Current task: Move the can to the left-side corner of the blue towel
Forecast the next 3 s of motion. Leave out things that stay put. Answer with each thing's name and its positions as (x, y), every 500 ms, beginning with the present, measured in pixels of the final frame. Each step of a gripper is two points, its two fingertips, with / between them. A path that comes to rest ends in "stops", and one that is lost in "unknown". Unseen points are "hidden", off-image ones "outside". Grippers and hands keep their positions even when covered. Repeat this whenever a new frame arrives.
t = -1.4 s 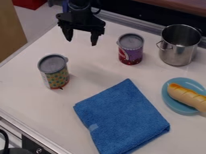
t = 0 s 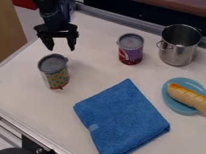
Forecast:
yellow can with green dots: (54, 71) (54, 75) (51, 89) (50, 101) (51, 109) stops
black robot gripper: (51, 50)/(72, 50) (46, 63)/(67, 63) (42, 76)/(65, 77) (42, 89)/(66, 91) (43, 96)/(67, 100) (47, 85)/(73, 89) (67, 62)/(91, 67)

